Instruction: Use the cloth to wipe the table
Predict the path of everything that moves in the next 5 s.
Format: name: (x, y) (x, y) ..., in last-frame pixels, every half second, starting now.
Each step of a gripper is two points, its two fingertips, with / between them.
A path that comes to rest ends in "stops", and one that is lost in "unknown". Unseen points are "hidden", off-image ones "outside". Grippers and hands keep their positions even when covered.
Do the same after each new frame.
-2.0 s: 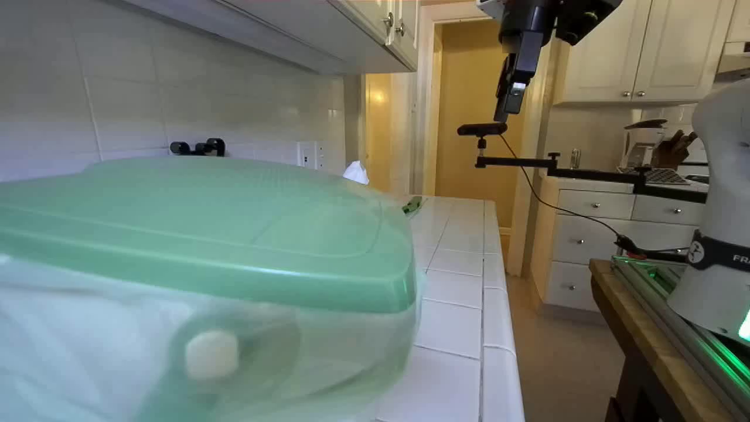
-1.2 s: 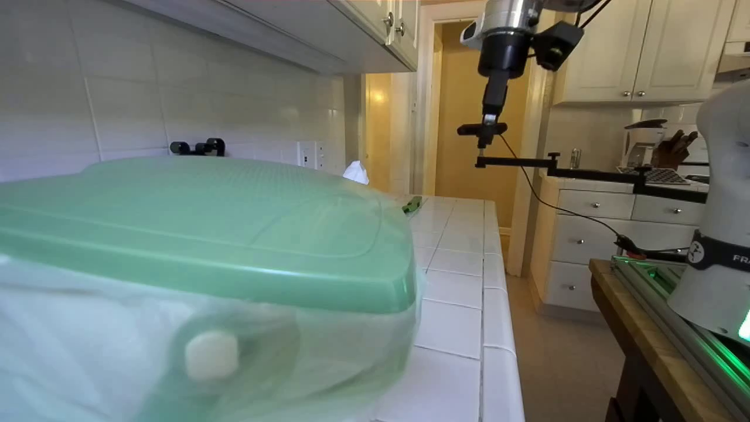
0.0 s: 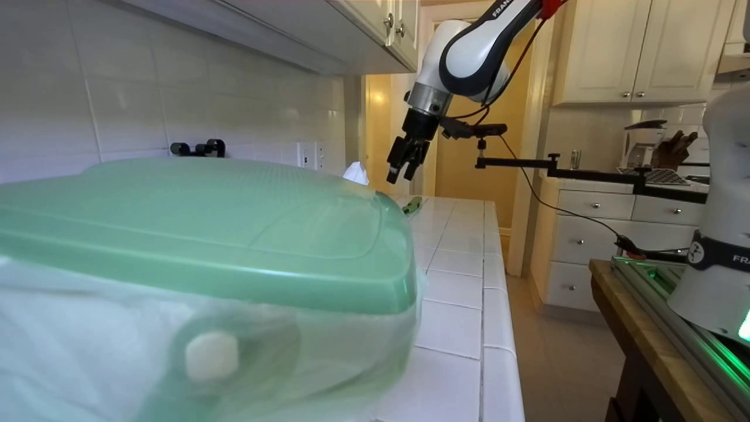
white cloth: hidden hidden hidden hidden hidden hidden hidden hidden (407, 223) (440, 226) (445, 227)
gripper: (407, 178)/(392, 182) (405, 179)/(389, 183) (387, 181)/(368, 183) (371, 192)/(349, 194) (371, 208)/(349, 211) (365, 216)/(350, 218) (359, 221)/(358, 221) (366, 213)/(366, 213) (416, 219)/(416, 219) (450, 212)/(449, 212) (459, 228)/(459, 228)

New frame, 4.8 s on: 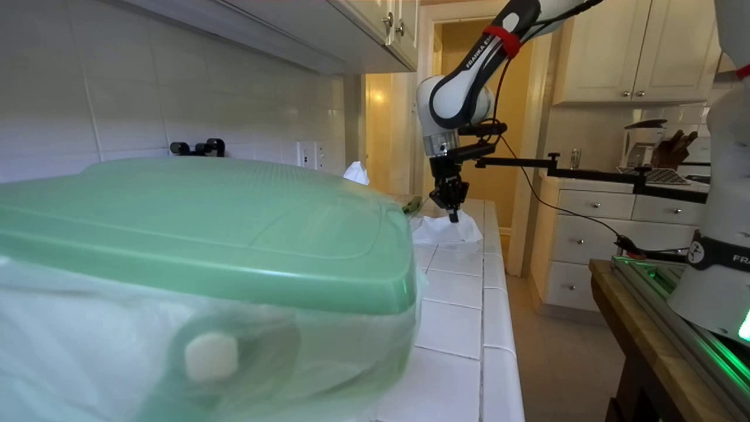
white cloth: (446, 230) (443, 224) (438, 219) (416, 218) (424, 221) (440, 219) (429, 215) (423, 215) (436, 218) (440, 219) (427, 214)
gripper: (456, 220)/(456, 221) (461, 225)/(461, 225) (457, 217)/(456, 217) (427, 217)/(427, 217) (435, 224)/(435, 224) (463, 221)/(463, 221) (445, 216)/(445, 216) (426, 220)/(426, 220) (451, 227)/(450, 227) (459, 220)/(459, 220) (439, 215)/(438, 215)

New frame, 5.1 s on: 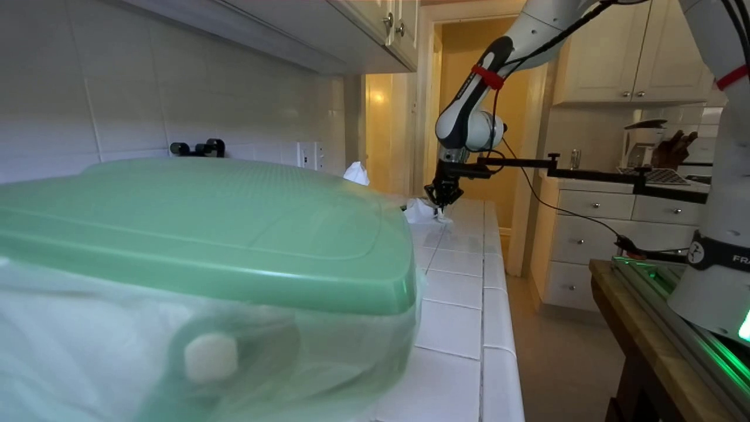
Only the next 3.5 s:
white cloth: (423, 212) (417, 194) (399, 185) (385, 195) (388, 199) (391, 203) stops
gripper: (439, 214)/(439, 214) (432, 180)/(432, 180) (409, 173)/(409, 173) (391, 188)/(391, 188) (387, 198)/(387, 198) (391, 183)/(378, 181) (411, 170)/(389, 170) (425, 151)/(405, 151)

